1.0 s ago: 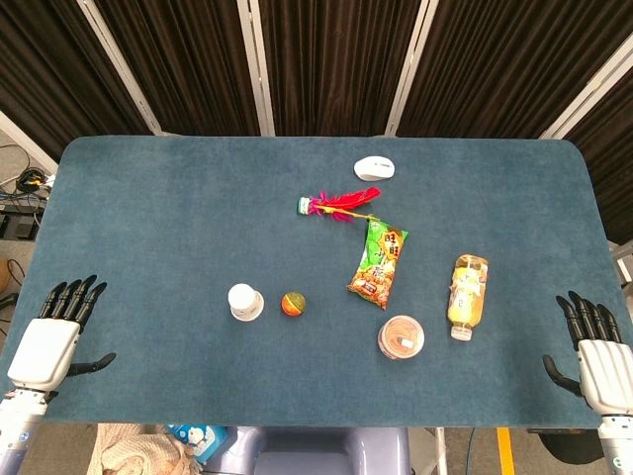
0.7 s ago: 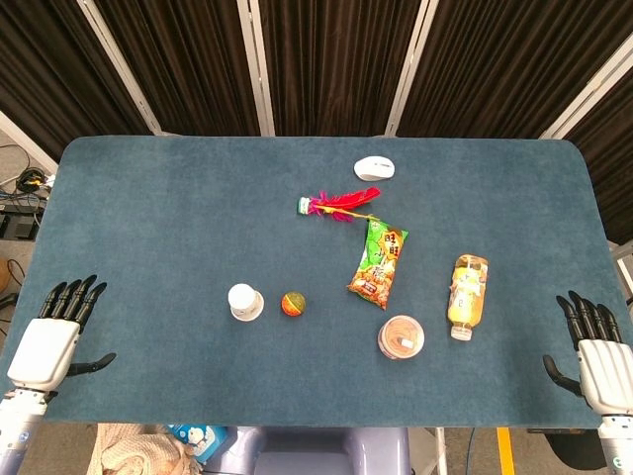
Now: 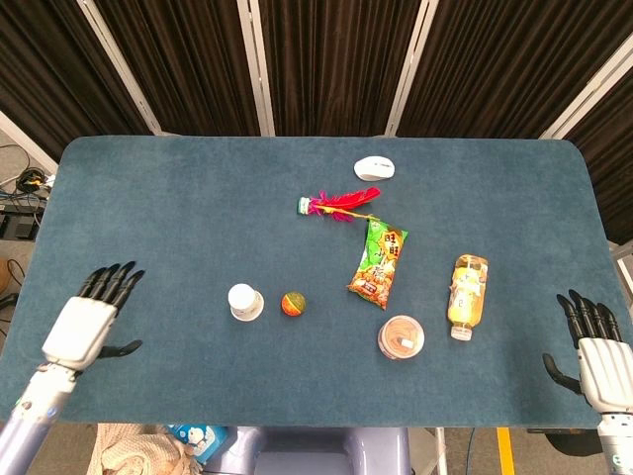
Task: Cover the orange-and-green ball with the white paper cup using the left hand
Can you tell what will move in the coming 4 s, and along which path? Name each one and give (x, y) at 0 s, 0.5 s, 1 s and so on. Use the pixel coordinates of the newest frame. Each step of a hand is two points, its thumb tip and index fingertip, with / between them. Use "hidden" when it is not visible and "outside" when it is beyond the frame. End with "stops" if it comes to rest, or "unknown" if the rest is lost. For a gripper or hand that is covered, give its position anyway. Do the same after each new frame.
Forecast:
white paper cup: (245, 302) (245, 302) (245, 302) (246, 302) (253, 298) (279, 295) (289, 298) (294, 304) (295, 305)
left robot hand: (141, 342)/(143, 271) (205, 325)/(217, 260) (232, 318)/(246, 261) (244, 312)/(256, 266) (252, 307)/(261, 265) (276, 304)/(286, 262) (287, 307)/(297, 265) (284, 315)/(299, 264) (210, 316)/(217, 250)

